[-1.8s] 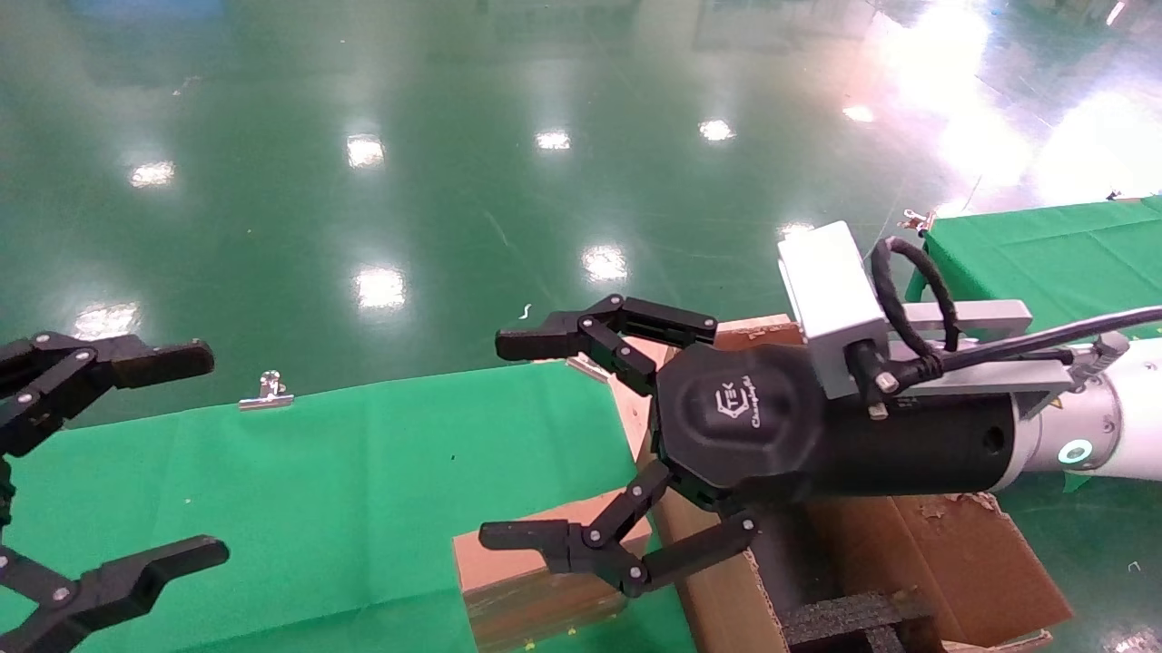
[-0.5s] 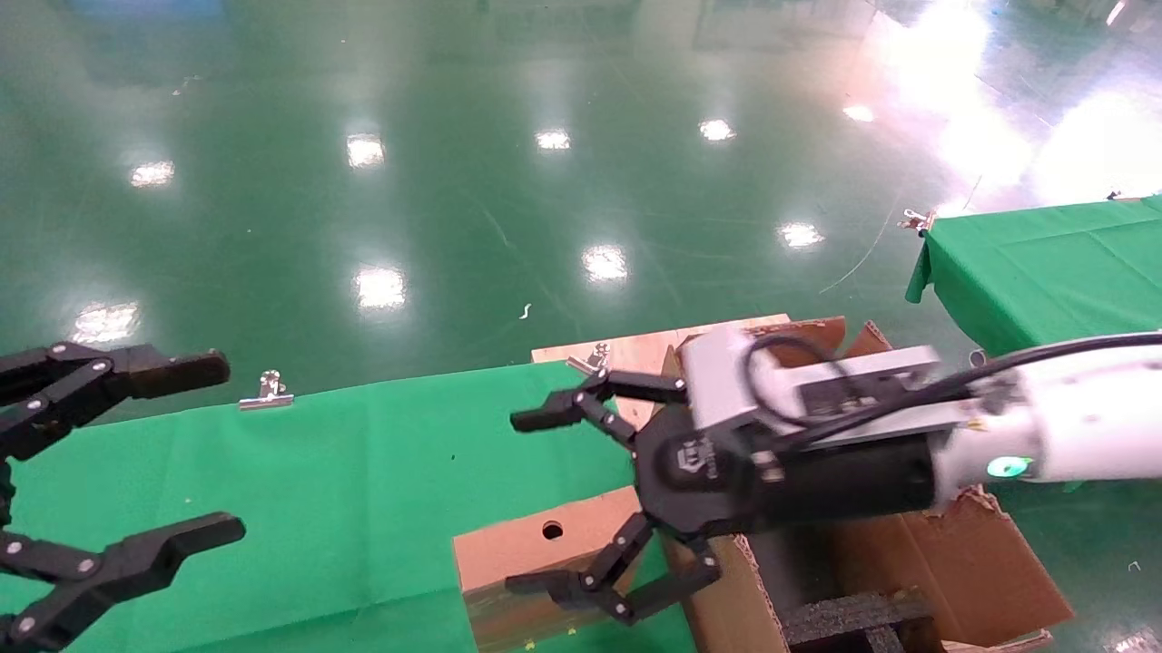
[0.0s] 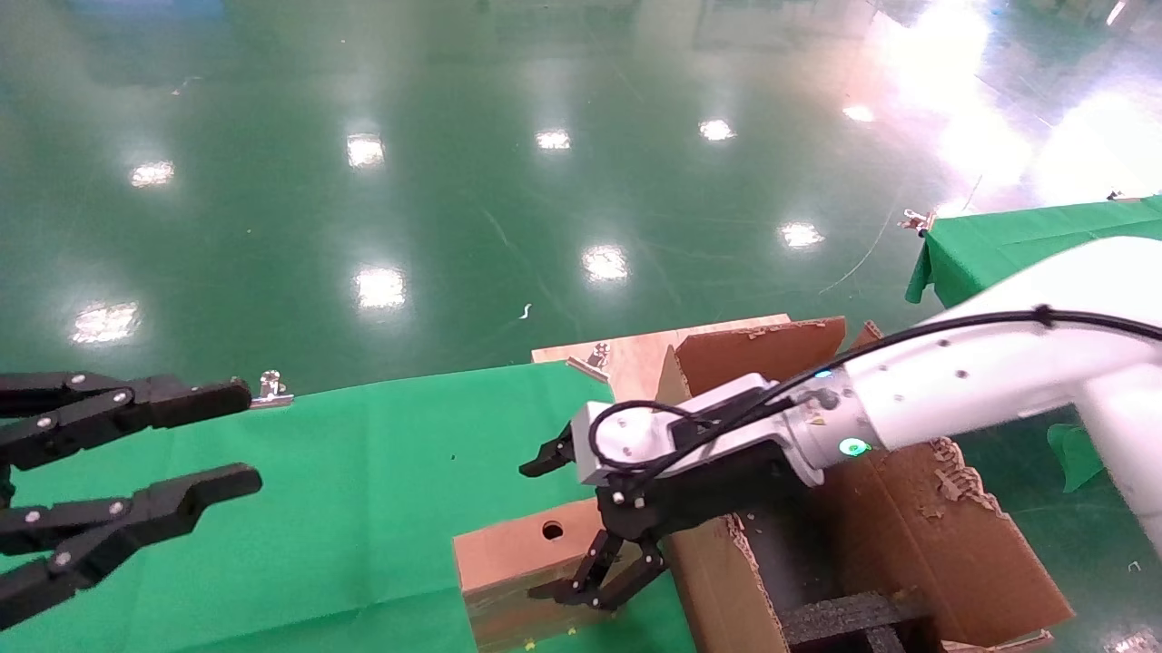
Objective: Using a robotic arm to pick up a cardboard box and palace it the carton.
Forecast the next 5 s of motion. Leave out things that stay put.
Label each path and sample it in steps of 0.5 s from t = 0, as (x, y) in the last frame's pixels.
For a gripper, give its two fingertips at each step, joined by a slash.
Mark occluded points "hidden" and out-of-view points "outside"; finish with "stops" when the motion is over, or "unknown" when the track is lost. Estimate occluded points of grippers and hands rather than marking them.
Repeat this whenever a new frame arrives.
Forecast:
small brown cardboard box: (550, 573) (550, 573) (550, 573) (550, 573) (550, 569) (541, 456) (590, 344) (744, 358) (930, 410) (897, 415) (919, 430)
robot's left gripper: (111, 510)/(103, 420) (119, 474)/(116, 447) (119, 468)/(117, 452) (116, 493)/(110, 431) (96, 539)/(86, 402) (77, 567)/(66, 389) stops
robot's right gripper: (539, 587)/(528, 490) (566, 585)/(542, 500) (573, 586)/(546, 504) (566, 582)/(545, 512) (555, 566)/(544, 528) (540, 454)/(535, 432) (595, 321)/(591, 298) (793, 297)/(793, 277) (914, 379)/(916, 360) (912, 397)/(913, 378) (930, 406)/(936, 391)

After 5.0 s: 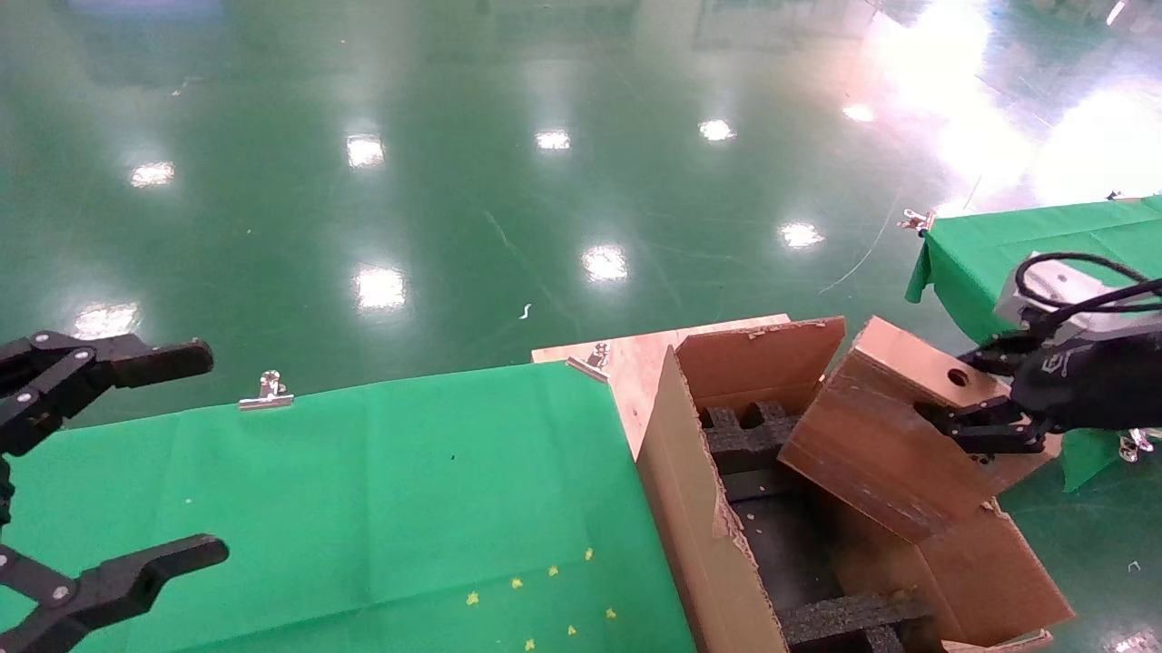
small brown cardboard box: (919, 430) (923, 445) (928, 460) (930, 474) (928, 479) (922, 477) (915, 468) (909, 473) (899, 484) (884, 484) (877, 504)
robot's right gripper: (930, 406)/(936, 391) (929, 412)/(942, 404) (913, 431)/(928, 426) (930, 436)/(945, 432) (931, 438)/(946, 434) (918, 430)/(932, 426) (915, 419)/(929, 415) (911, 433)/(923, 429) (906, 442)/(918, 438) (893, 444)/(904, 441) (875, 476)/(886, 473)

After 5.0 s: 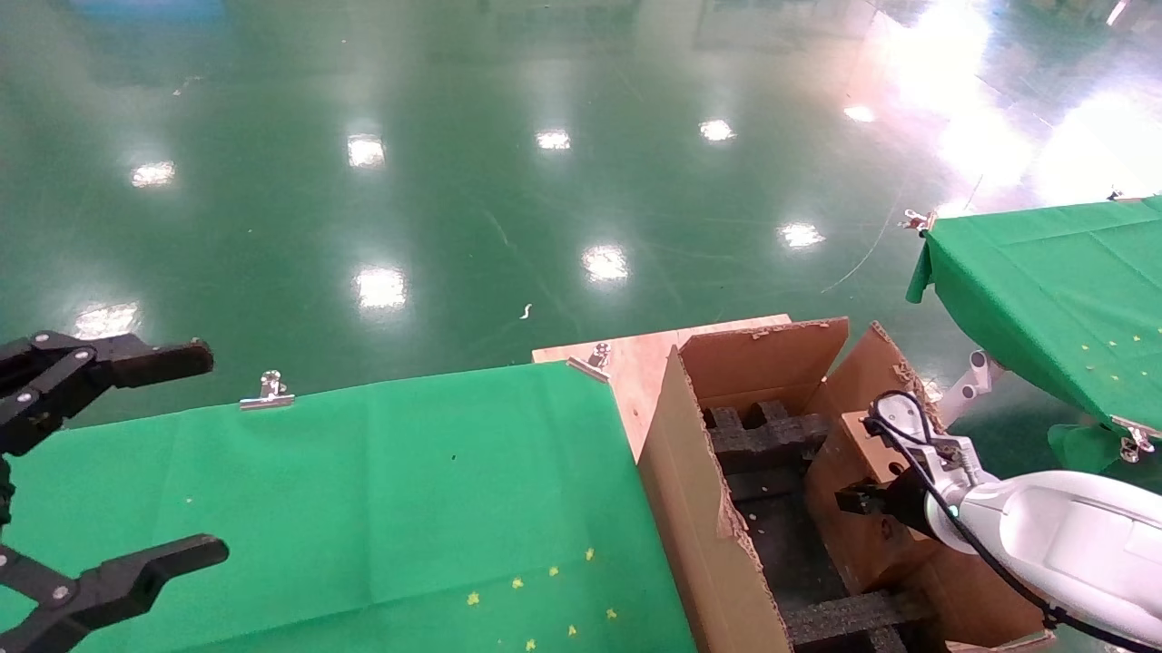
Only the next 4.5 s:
small brown cardboard box: (877, 504) (871, 517) (866, 521) (855, 531) (846, 539) stops
robot's right gripper: (875, 476)/(886, 473) (866, 499)/(876, 496) (856, 506)/(866, 503) (855, 502)/(874, 497) (845, 487)/(887, 477) (778, 342)/(836, 328) (762, 171)/(829, 153) (758, 187)/(824, 168) (711, 265)/(770, 241) (625, 350)/(673, 312)

